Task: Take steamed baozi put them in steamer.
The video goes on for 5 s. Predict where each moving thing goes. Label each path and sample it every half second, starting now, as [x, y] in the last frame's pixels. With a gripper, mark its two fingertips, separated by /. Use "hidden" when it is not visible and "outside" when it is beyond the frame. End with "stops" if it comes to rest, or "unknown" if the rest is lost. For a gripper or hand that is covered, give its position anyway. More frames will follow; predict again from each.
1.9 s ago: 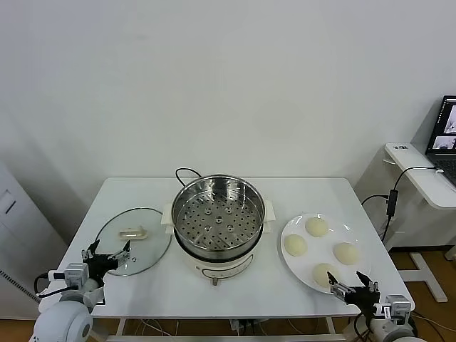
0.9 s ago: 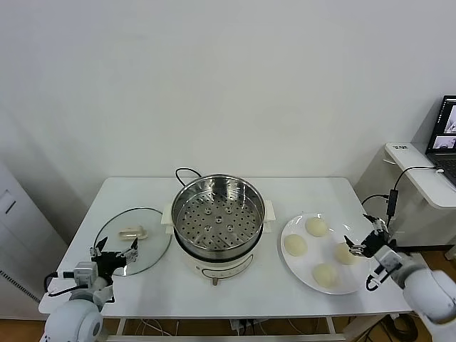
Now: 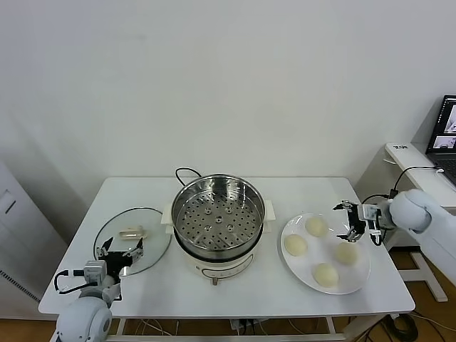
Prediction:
white baozi: [316, 227] [316, 227] [316, 227] [317, 225] [312, 207] [282, 172] [239, 172] [222, 187] [221, 198] [217, 199] [217, 199]
robot's right gripper: [337, 211]/[341, 237] [324, 212]/[330, 236] [319, 217]/[325, 236] [319, 218]/[324, 233] [311, 185]/[317, 200] [263, 157]/[275, 170] [223, 167]/[240, 175] [212, 190]/[230, 194] [213, 197]/[229, 201] [208, 194]/[230, 200] [221, 173]/[247, 182]

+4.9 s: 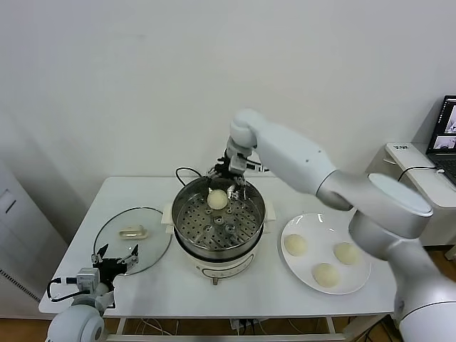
white baozi: [295, 245] [295, 245] [295, 245] [295, 245] [295, 245] [295, 245] [297, 232] [299, 216] [261, 204] [223, 192] [206, 203]
robot's right gripper: [213, 179]/[239, 187] [269, 170]/[294, 185] [302, 193]/[318, 216] [302, 213]/[313, 237] [297, 229]/[307, 252] [297, 238]/[303, 257] [299, 237]/[303, 249] [299, 204]/[303, 215] [264, 178]/[266, 190] [220, 187]/[220, 199] [204, 207]/[203, 219]

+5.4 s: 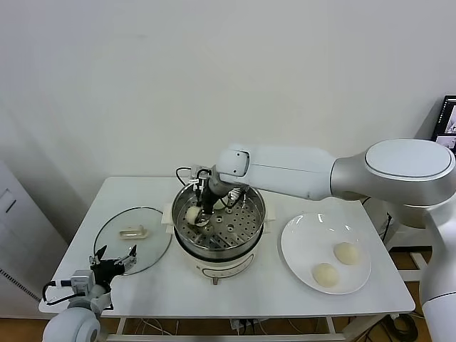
white baozi: [325, 275] [325, 275] [325, 275] [325, 275] [325, 275] [325, 275] [325, 275] [325, 275] [318, 233] [284, 203] [245, 198]
robot's right gripper: [202, 213]/[201, 226] [207, 198]/[205, 223] [266, 185]/[270, 211] [308, 217]/[318, 244] [325, 247]/[337, 274] [328, 257]/[340, 283] [327, 265]/[334, 283] [331, 264]/[337, 277] [325, 219]/[330, 232] [284, 184]/[290, 196] [227, 195]/[240, 203]

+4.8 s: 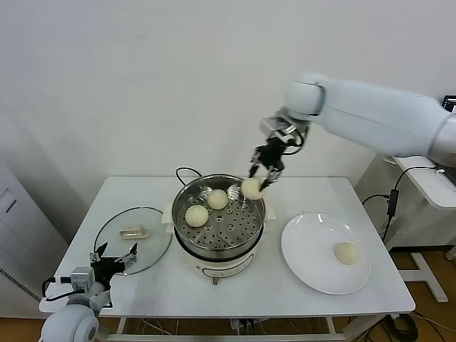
white baozi: [252, 189] [233, 211] [218, 231] [218, 238] stops
robot's right gripper: [245, 183]/[255, 194] [216, 215]/[231, 219] [212, 233]/[228, 232] [211, 241]/[226, 240] [203, 225]/[232, 224] [247, 183]/[272, 200] [317, 197]/[335, 220] [340, 223]/[357, 247] [344, 237]/[359, 262] [345, 242]/[357, 264] [349, 249]/[355, 261]

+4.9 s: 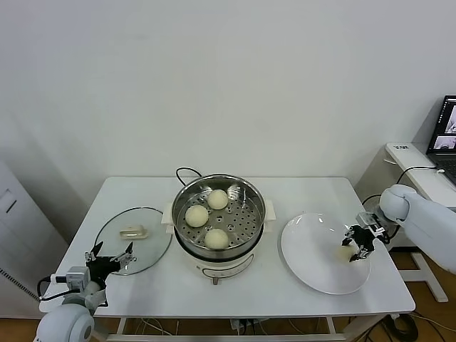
white baozi: [346, 253] [344, 239] [309, 212] [274, 195] [249, 198] [242, 209] [240, 216] stops
robot's left gripper: [103, 241]/[132, 241] [103, 240]/[132, 240] [106, 239]/[134, 239] [106, 239]/[135, 239] [107, 238]/[135, 239] [105, 239]/[134, 239] [105, 240]/[133, 240] [102, 240]/[131, 240] [104, 238]/[133, 238] [110, 237]/[139, 239] [112, 231]/[141, 235]
robot's right gripper: [348, 249]/[354, 262] [343, 230]/[348, 242] [310, 200]/[313, 212] [273, 188]/[273, 199] [253, 194]/[253, 205] [247, 207]/[247, 218] [247, 208]/[246, 226] [246, 181]/[241, 204] [267, 139]/[251, 157] [308, 135]/[284, 146] [329, 170]/[304, 174]

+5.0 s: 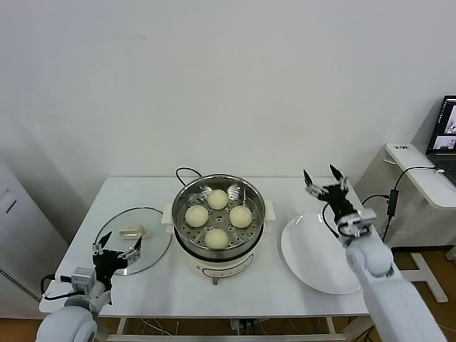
glass lid with cream handle: [133, 241] [133, 241] [133, 241] [133, 241] [133, 241] [133, 240] [126, 235] [113, 218] [124, 200] [148, 192] [179, 197]
robot's left gripper: [112, 231]/[141, 235] [105, 220]/[133, 231] [113, 218]/[129, 235] [123, 223]/[129, 239] [126, 216]/[131, 232] [129, 209]/[134, 223] [128, 212]/[129, 217] [112, 199]/[113, 201] [111, 172]/[112, 174] [146, 165]/[146, 166] [178, 171]/[178, 173]
robot's right gripper: [329, 170]/[304, 174] [341, 206]/[316, 207] [347, 222]/[322, 222] [346, 229]/[320, 229] [345, 234]/[319, 235] [347, 235]/[321, 236] [348, 236]/[322, 237] [347, 233]/[321, 234] [350, 229]/[323, 230] [351, 229]/[325, 230] [354, 231]/[327, 232]

